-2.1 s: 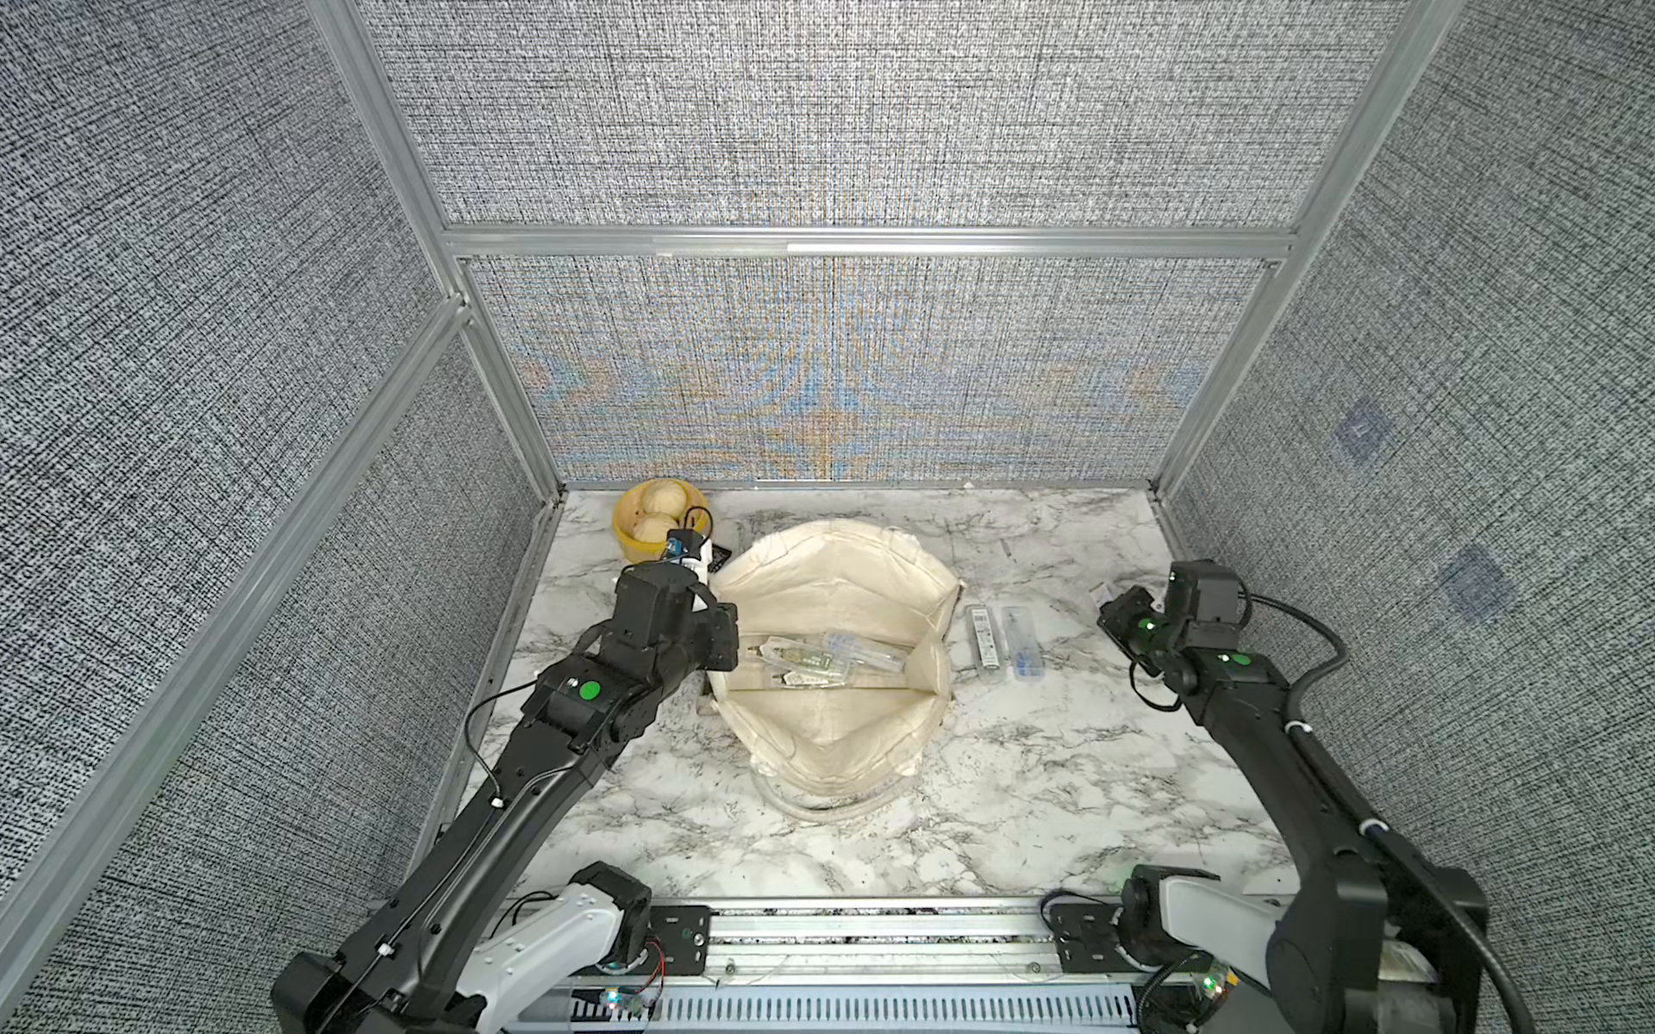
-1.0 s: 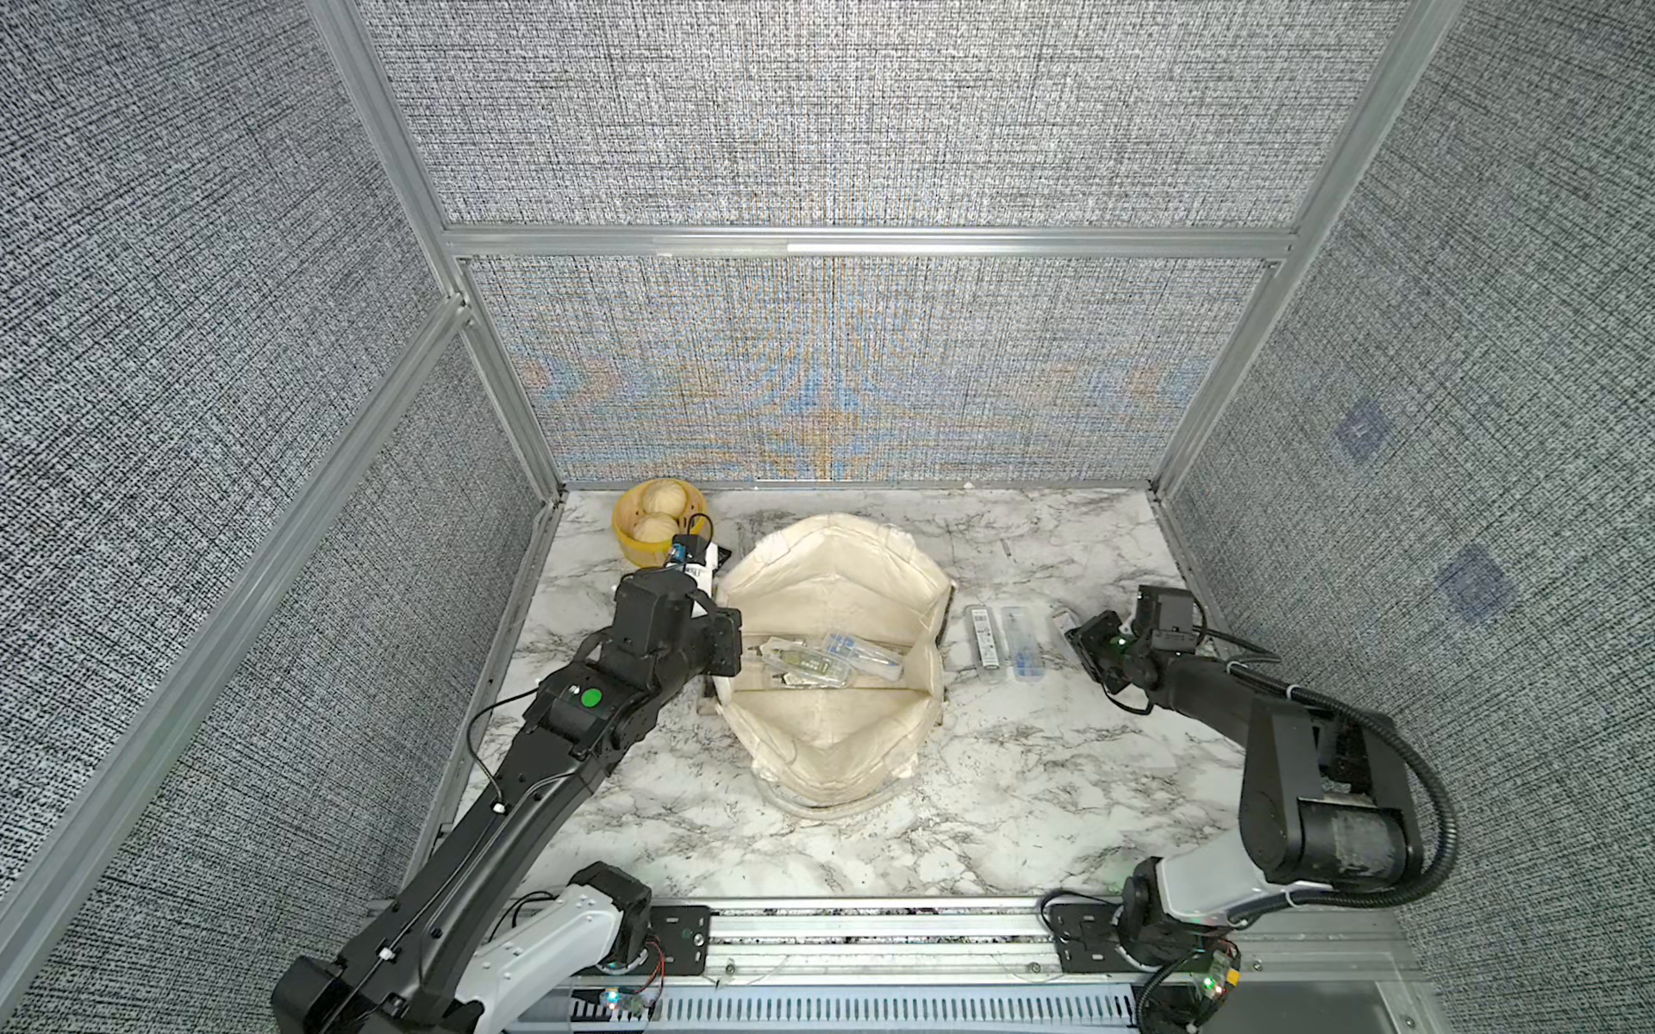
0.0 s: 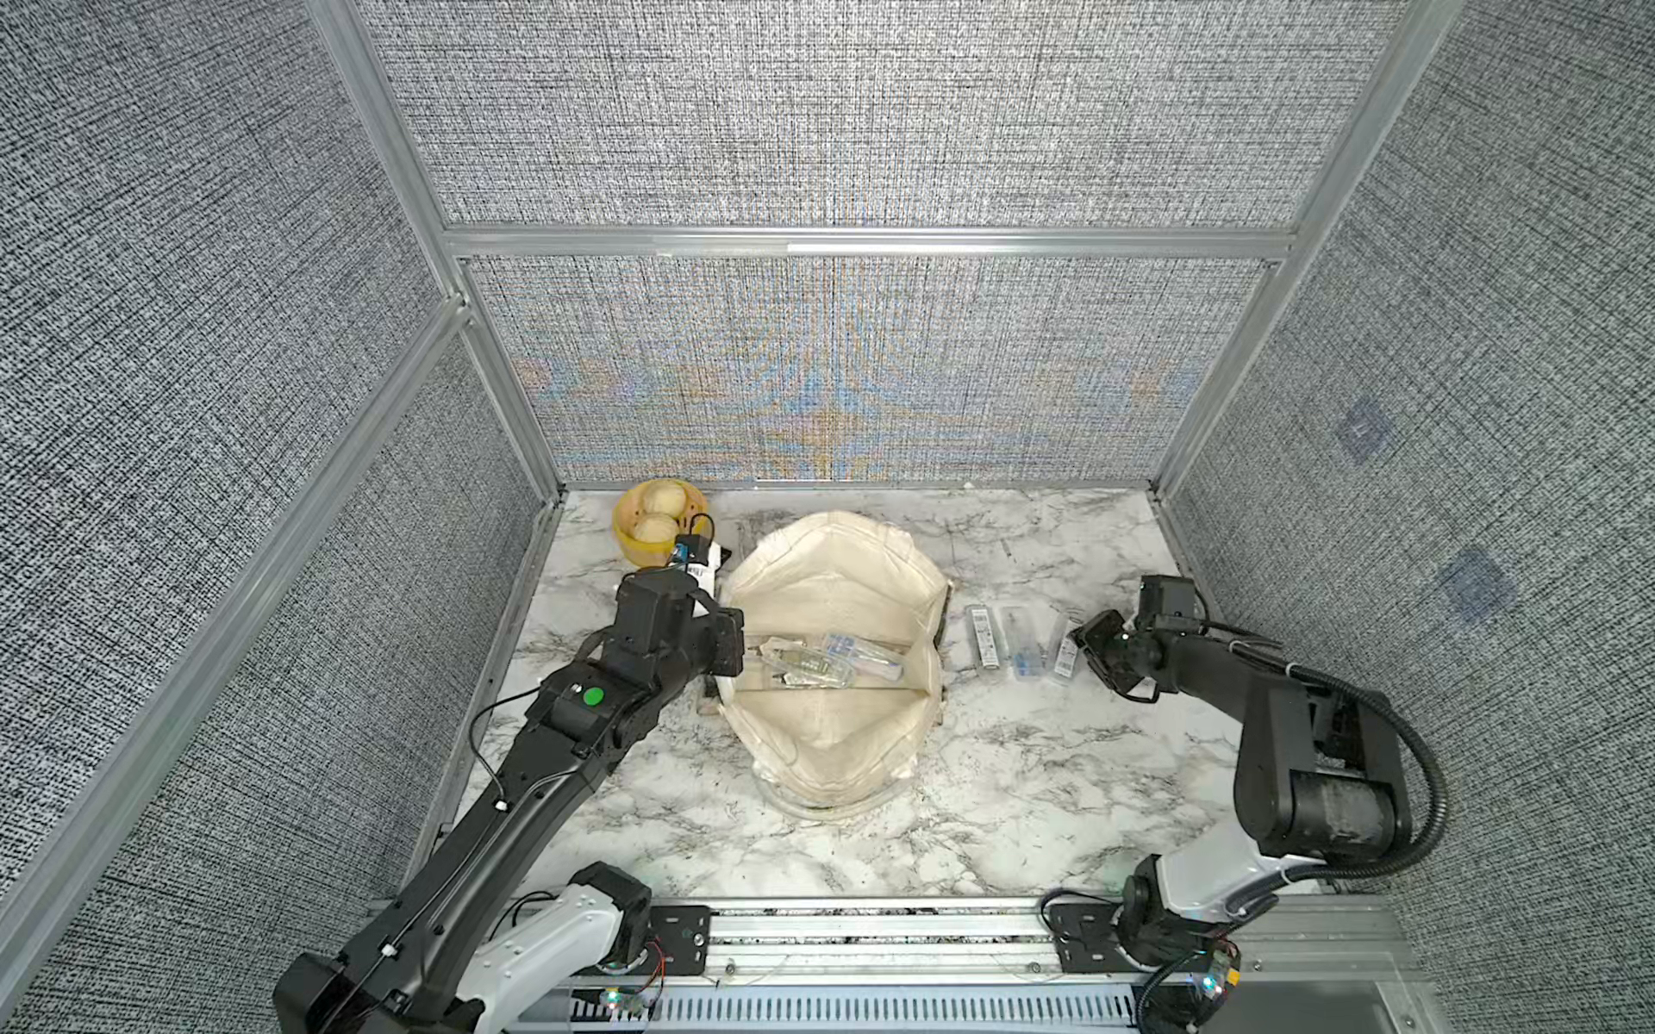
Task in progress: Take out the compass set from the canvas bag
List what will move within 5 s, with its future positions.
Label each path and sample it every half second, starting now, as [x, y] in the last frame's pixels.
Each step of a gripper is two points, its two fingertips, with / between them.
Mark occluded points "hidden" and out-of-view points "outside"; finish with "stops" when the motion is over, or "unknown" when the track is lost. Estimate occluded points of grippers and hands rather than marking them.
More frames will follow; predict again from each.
robot's right gripper: [1071, 634]/[1089, 659] [1070, 618]/[1093, 644] [1064, 608]/[1086, 634] [1054, 603]/[1075, 629] [1072, 550]/[1094, 568] [890, 646]/[907, 617] [811, 675]/[816, 656] [804, 672]/[815, 651] [799, 688]/[815, 660] [794, 684]/[807, 663] [803, 677]/[818, 655]

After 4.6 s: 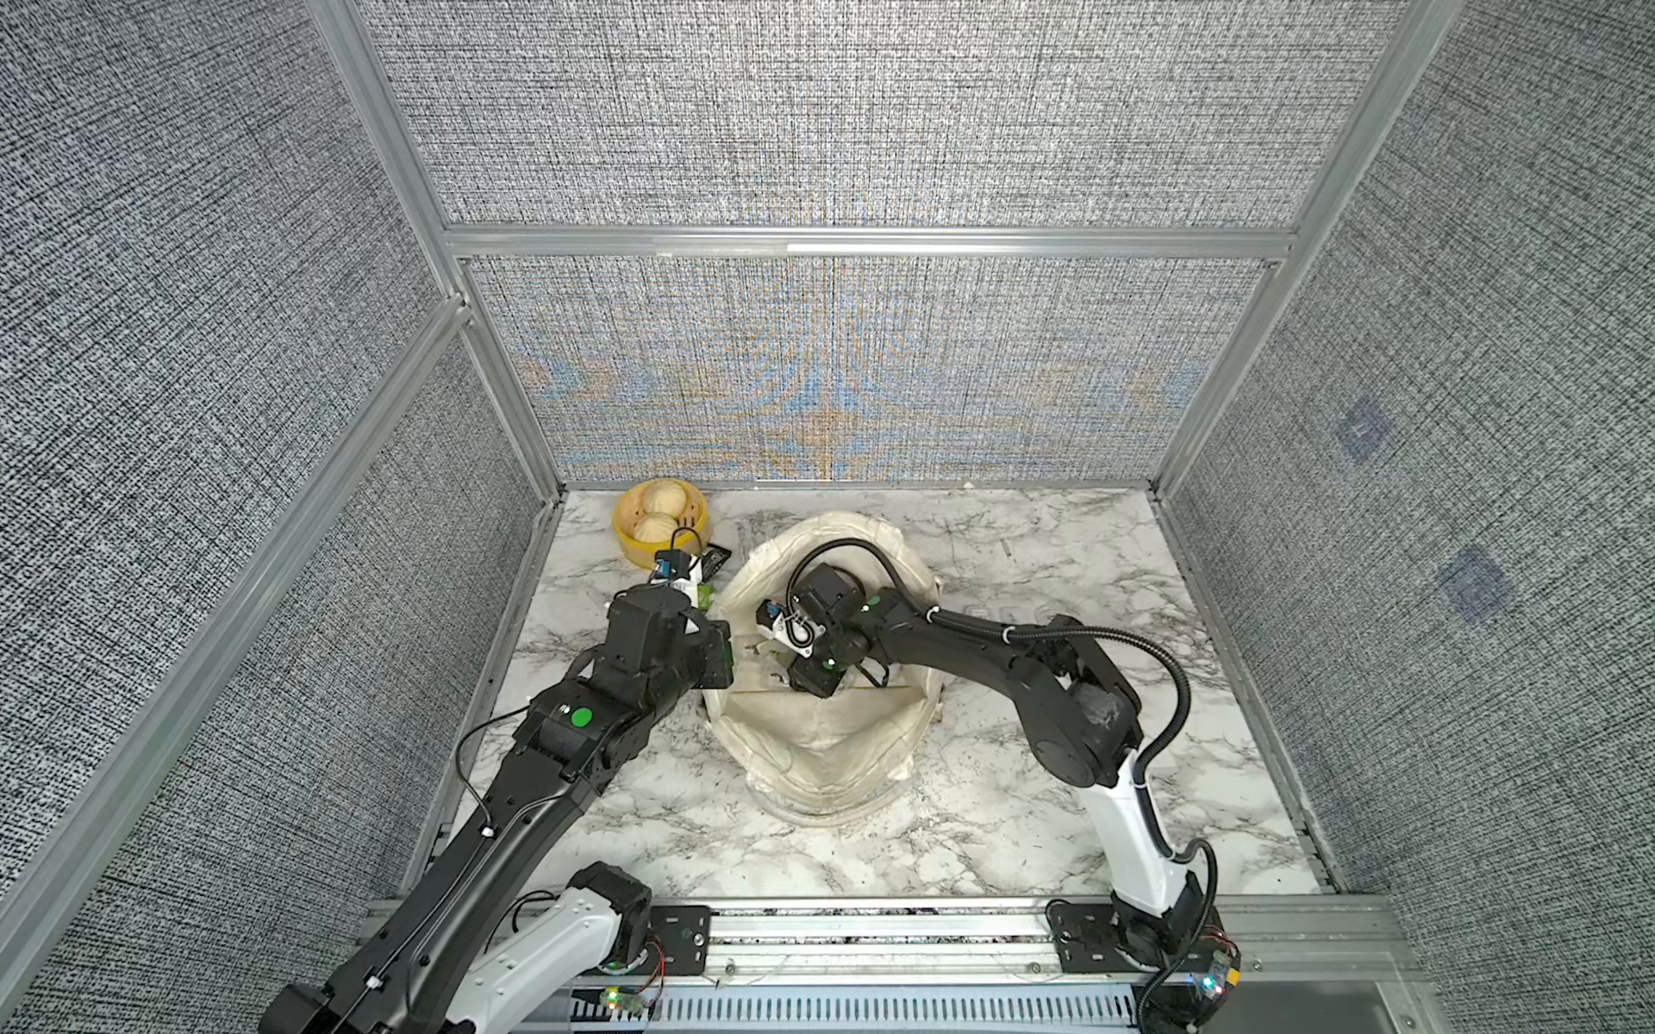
clear case with green compass: [804, 662] [809, 652] [827, 636] [856, 615] hidden hidden hidden hidden hidden hidden [1112, 641]
robot's right gripper: [795, 684]/[809, 663] [804, 674]/[819, 652] [809, 676]/[825, 649] [904, 613]/[926, 584] [1073, 603]/[1103, 603] [1097, 632]/[1125, 630] [1093, 648]/[1121, 646] [1099, 646]/[1127, 643] [1096, 649]/[1128, 646] [1096, 649]/[1132, 645] [1091, 577]/[1131, 567]

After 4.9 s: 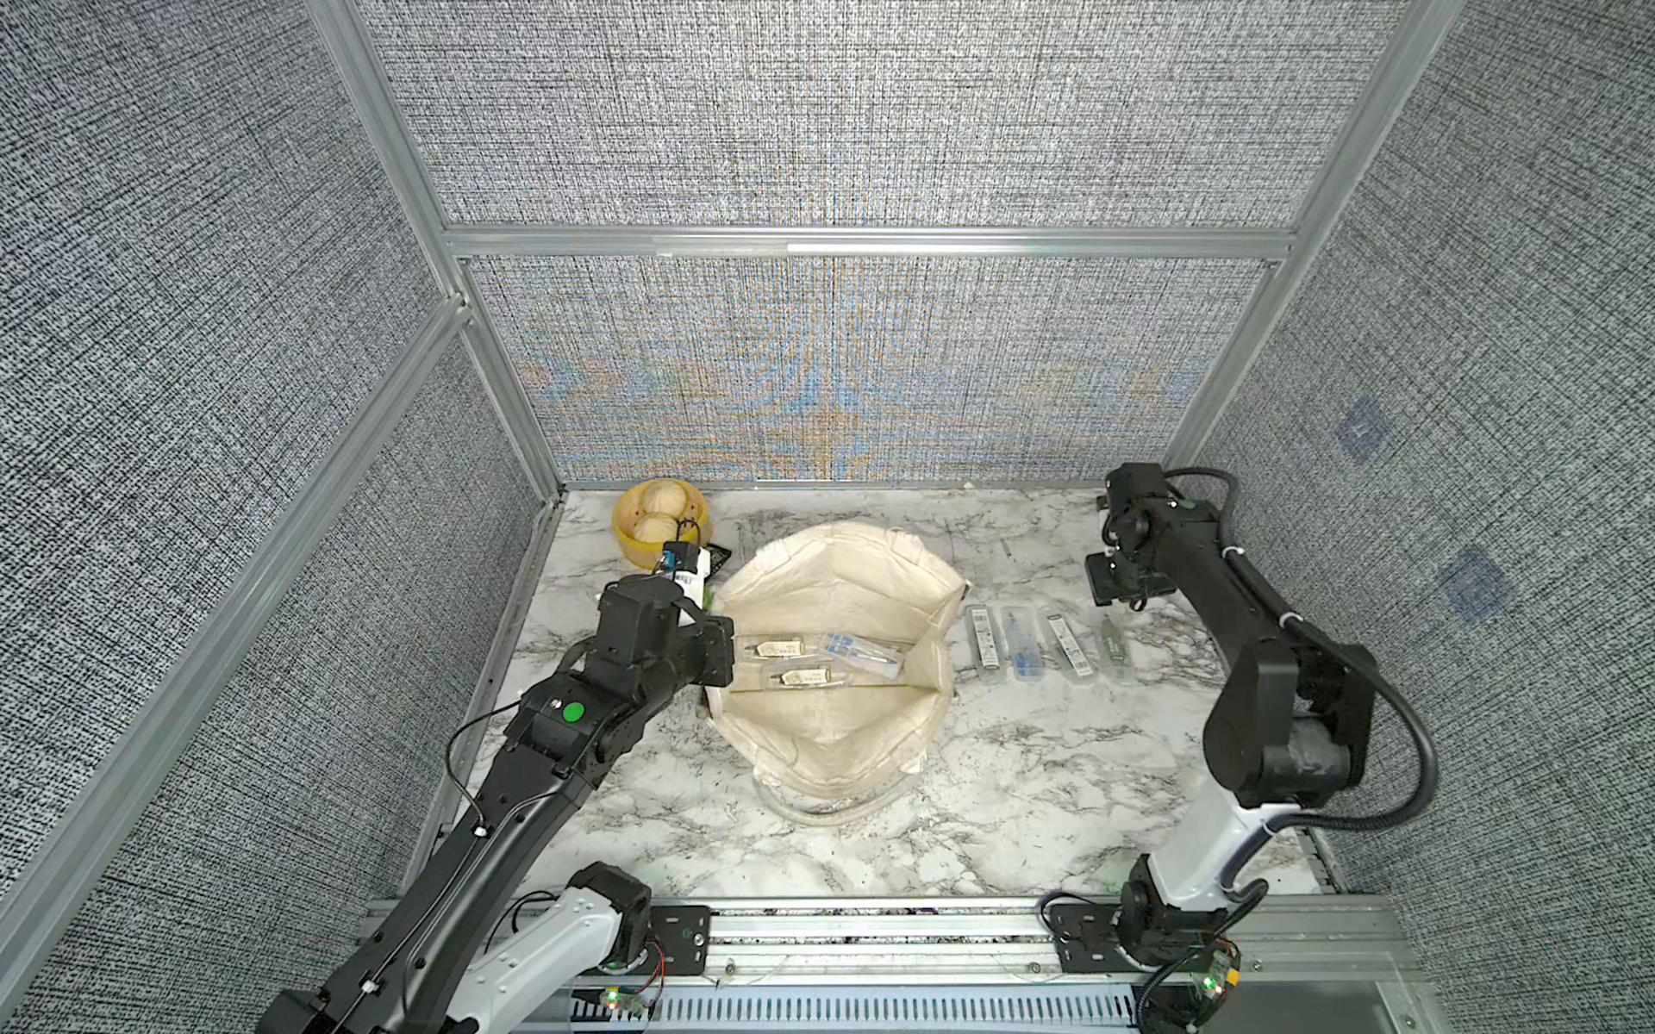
robot's left gripper: [726, 623]/[728, 623] [726, 620]/[728, 620] [719, 620]/[720, 620] [715, 623]/[717, 623] [707, 632]/[708, 633] [705, 637]/[707, 637] [703, 637]/[704, 638] [701, 638]/[703, 638] [690, 638]/[709, 640] [696, 672]/[731, 674] [714, 672]/[716, 672]
robot's right gripper: [1104, 595]/[1143, 587] [952, 623]/[980, 591] [882, 558]/[906, 528] [839, 568]/[854, 531] [840, 559]/[852, 521] [824, 572]/[829, 532] [812, 561]/[815, 522] [809, 574]/[809, 550] [816, 553]/[816, 552] stops

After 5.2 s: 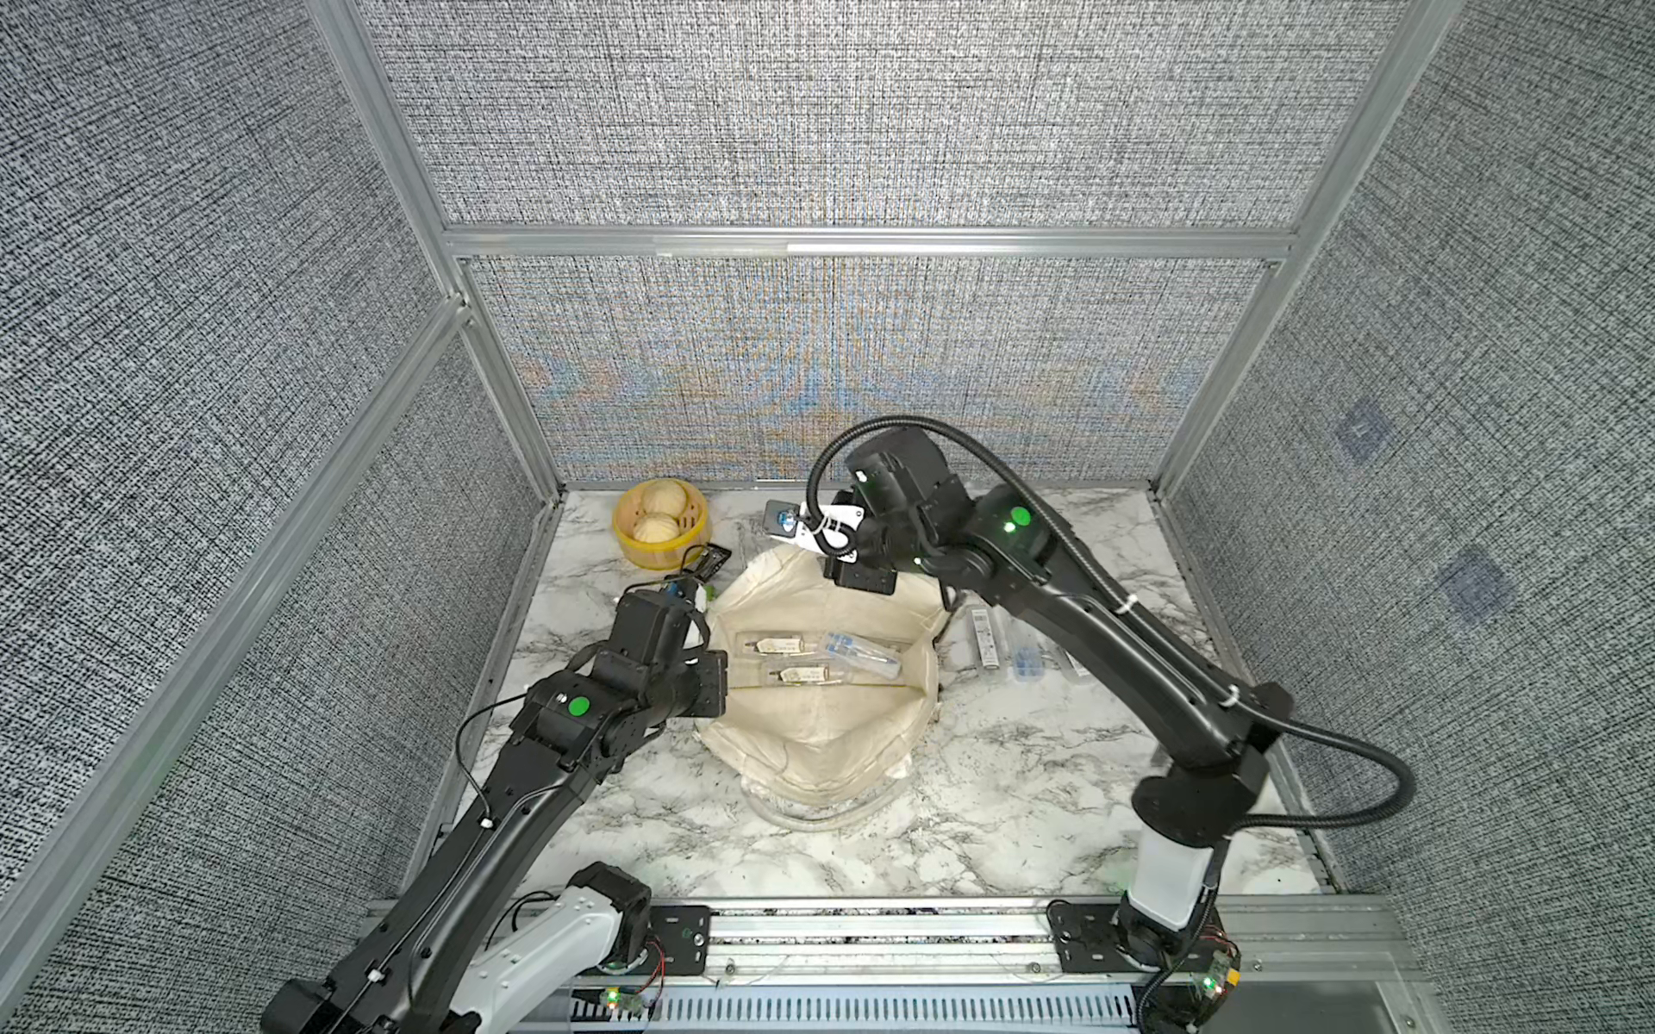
clear case with blue compass: [861, 654] hidden hidden hidden hidden [840, 674] [828, 668] [804, 652] [936, 596] [1058, 575] [1070, 668]
robot's right gripper: [823, 556]/[830, 517] [829, 703]/[832, 672] [837, 669]/[848, 643] [837, 666]/[852, 640] [825, 673]/[836, 654] [811, 680]/[822, 660] [796, 670]/[808, 649] [783, 653]/[795, 627] [890, 563]/[910, 538] [1048, 566]/[1076, 559] [1035, 640]/[1060, 639]

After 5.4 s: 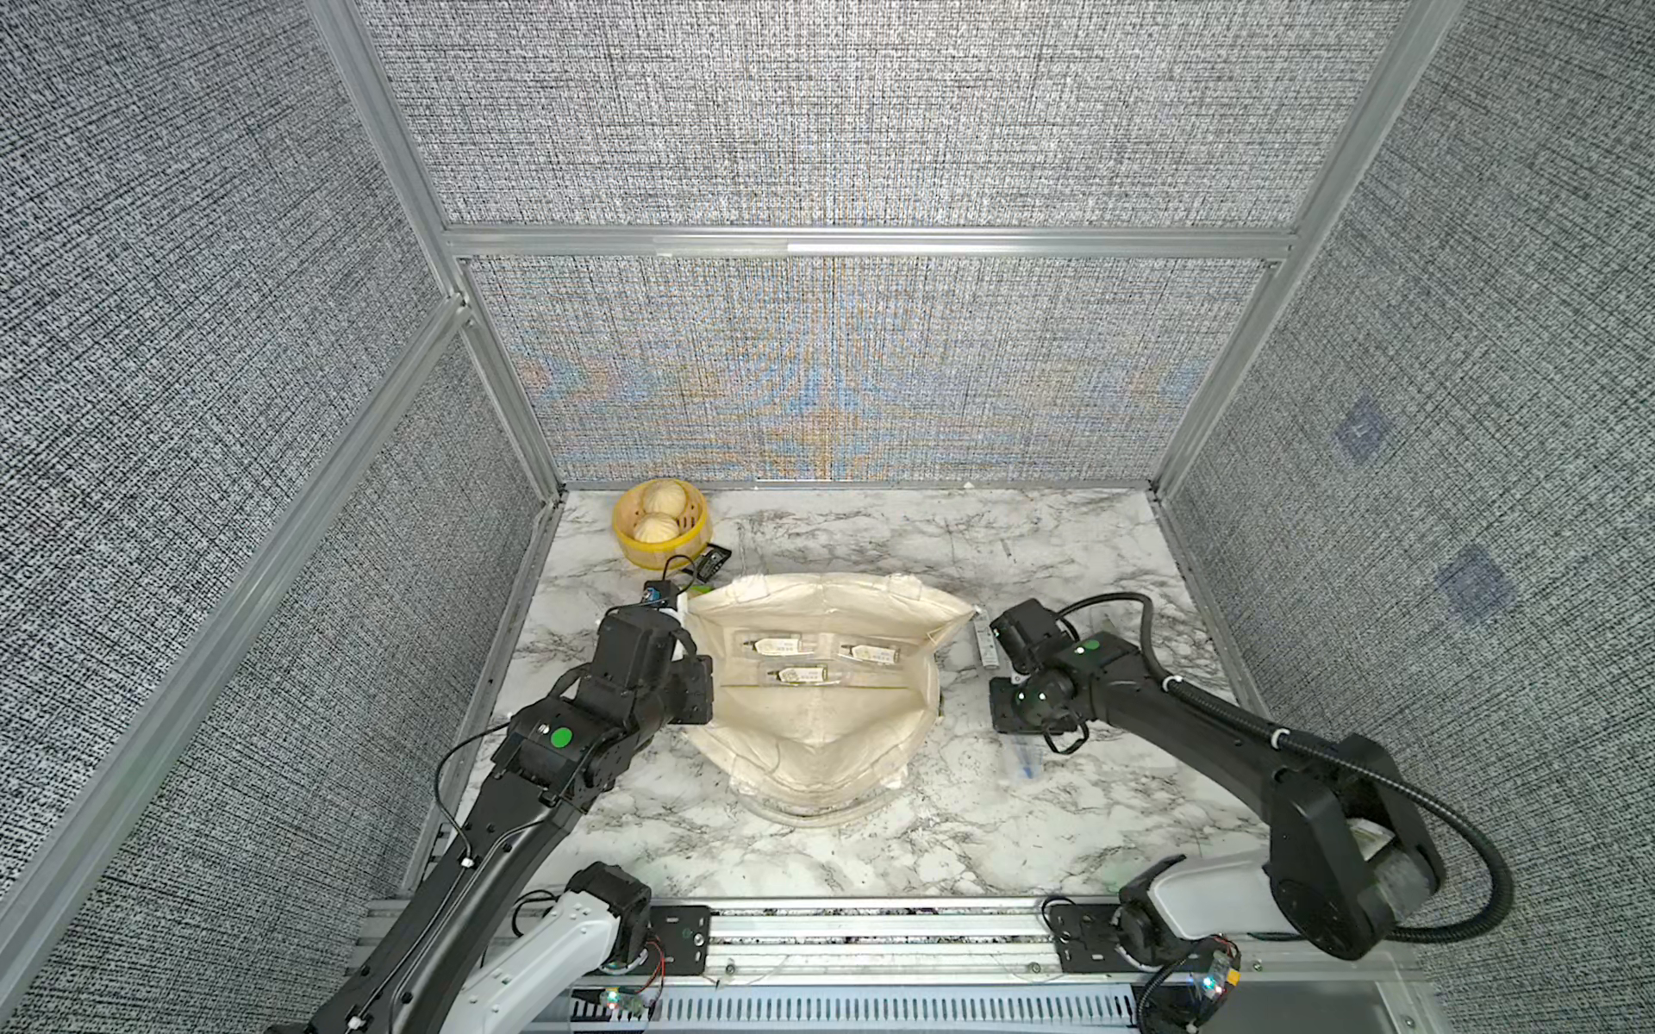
robot's right gripper: [998, 719]/[1023, 720] [985, 735]/[1010, 735] [990, 733]/[1015, 732] [983, 725]/[1018, 724] [997, 700]/[1036, 698] [979, 733]/[1022, 724] [982, 720]/[1025, 713] [991, 719]/[1034, 714] [991, 697]/[1035, 694] [991, 633]/[1032, 625] [822, 696]/[830, 649]

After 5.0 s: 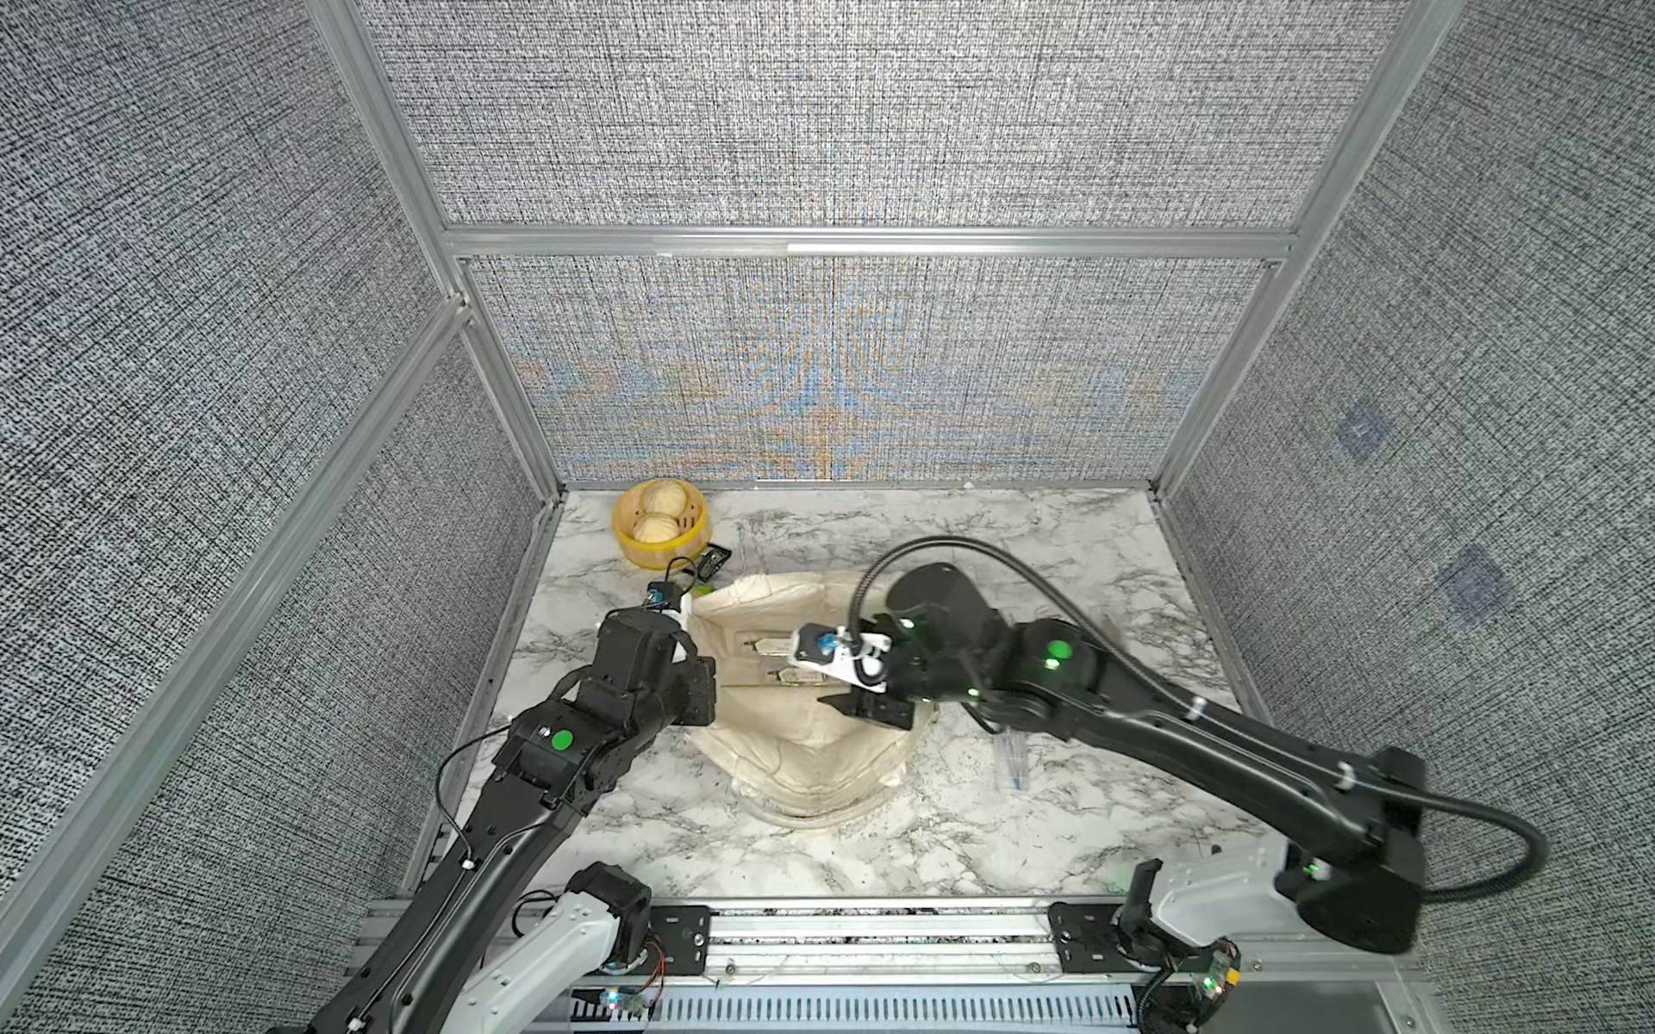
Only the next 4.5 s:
cream canvas bag: [817, 685] [815, 683] [817, 676] [816, 668] [811, 646] [814, 653] [811, 662] stops
robot's left gripper: [701, 669]/[702, 669] [694, 669]/[696, 669] [696, 669]/[697, 669] [697, 666]/[699, 666] [698, 665]/[699, 665] [701, 668]/[702, 668] [703, 706]/[704, 705] stops
robot's right gripper: [823, 696]/[830, 649] [805, 677]/[808, 654] [808, 676]/[814, 649] [770, 669]/[785, 633] [788, 663]/[808, 632] [791, 721]/[808, 695] [803, 680]/[825, 656] [811, 671]/[841, 647] [816, 651]/[850, 641] [821, 665]/[848, 656]

